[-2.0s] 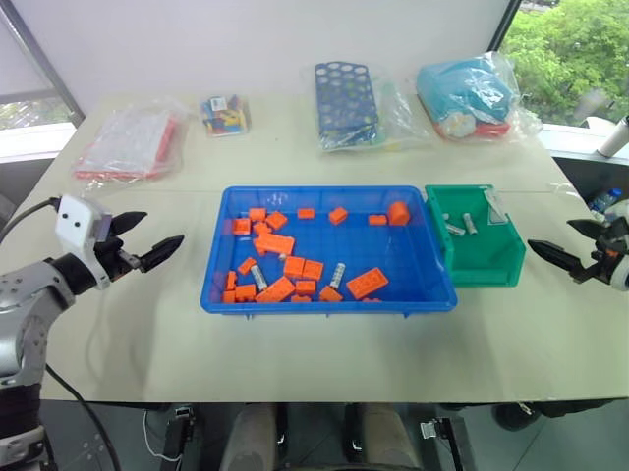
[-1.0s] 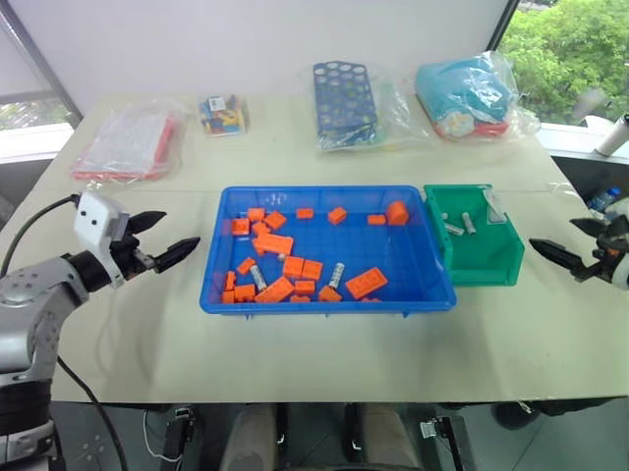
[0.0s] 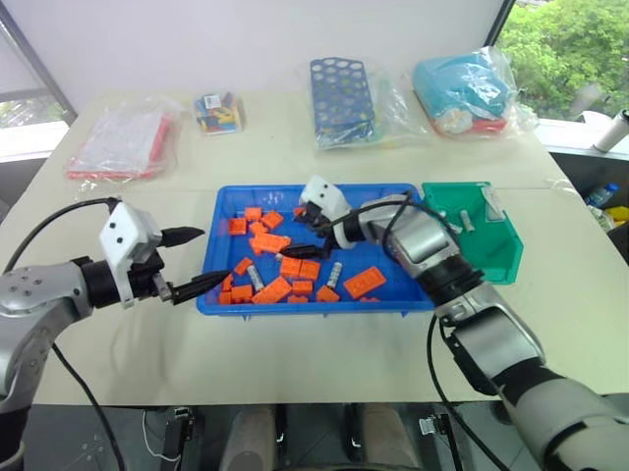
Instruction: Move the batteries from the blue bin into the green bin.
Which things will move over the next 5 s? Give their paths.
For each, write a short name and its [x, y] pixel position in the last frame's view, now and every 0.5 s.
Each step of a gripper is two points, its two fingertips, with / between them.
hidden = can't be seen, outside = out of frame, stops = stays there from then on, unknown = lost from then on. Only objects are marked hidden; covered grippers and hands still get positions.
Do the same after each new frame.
silver battery: [255, 278] [255, 278] [255, 278] [252, 279] [247, 280] [242, 282] [241, 284] [260, 273] [364, 210] [453, 216] [445, 242]
left gripper: [205, 232]/[231, 272] [201, 232]/[227, 271] [197, 233]/[222, 270] [198, 227]/[224, 265] [199, 222]/[225, 260] [201, 222]/[226, 260] [202, 224]/[227, 263] [206, 230]/[229, 269] [218, 235]/[235, 279] [231, 227]/[246, 273] [235, 225]/[249, 271]
right gripper: [294, 218]/[279, 251] [278, 236]/[262, 272] [261, 254]/[246, 293] [258, 259]/[246, 288] [253, 266]/[243, 291] [250, 276]/[244, 289] [250, 278]/[244, 289] [269, 267]/[264, 276] [369, 205]/[363, 213] [471, 194]/[455, 206] [371, 169]/[350, 193]

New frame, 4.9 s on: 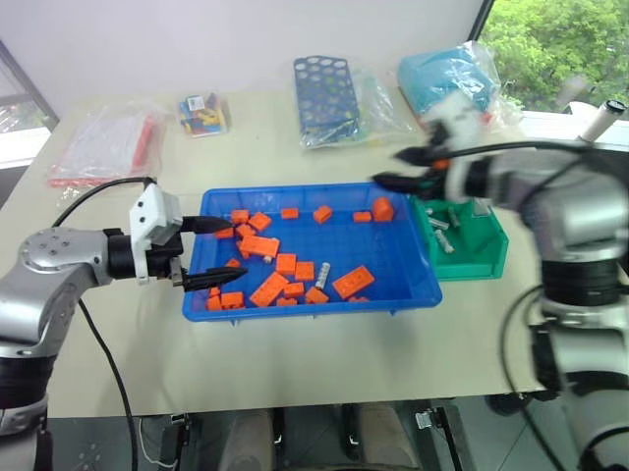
silver battery: [443, 241] [453, 244] [453, 244] [453, 244] [449, 243] [447, 242] [447, 242] [447, 242] [449, 243] [459, 245] hidden
silver battery: [270, 251] hidden hidden [278, 248] [274, 249] [272, 249] [272, 249] [276, 234] [443, 187] hidden hidden
long orange brick: [259, 246] [269, 243] [263, 239] [285, 218] [302, 224] hidden hidden hidden [316, 229] stops
left gripper: [234, 225]/[249, 270] [237, 227]/[253, 274] [228, 226]/[246, 272] [230, 221]/[249, 266] [232, 221]/[251, 265] [231, 222]/[250, 266] [231, 221]/[250, 265] [233, 214]/[252, 259] [250, 218]/[264, 262] [255, 211]/[269, 256] [251, 212]/[267, 257]
right gripper: [394, 155]/[371, 178] [276, 226]/[262, 254] [270, 233]/[259, 251] [292, 210]/[280, 227] [285, 216]/[267, 242] [279, 231]/[263, 261] [274, 240]/[258, 267] [280, 225]/[262, 248] [446, 184]/[424, 193] [433, 183]/[400, 203] [355, 225]/[336, 258]

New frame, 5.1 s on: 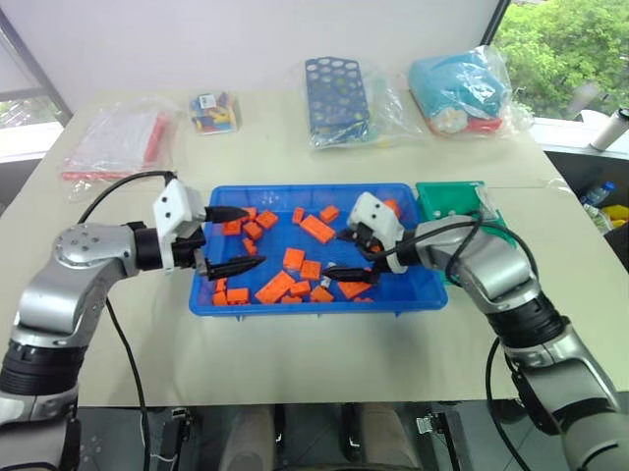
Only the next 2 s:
silver battery: [327, 275] [327, 275] [332, 270] [366, 247] [435, 236]
left gripper: [250, 213]/[266, 258] [239, 214]/[258, 258] [243, 212]/[261, 257] [257, 218]/[272, 265] [274, 215]/[285, 262]
right gripper: [336, 235]/[321, 272] [335, 252]/[324, 288] [338, 252]/[328, 284] [377, 232]/[358, 255] [462, 200]/[429, 222]

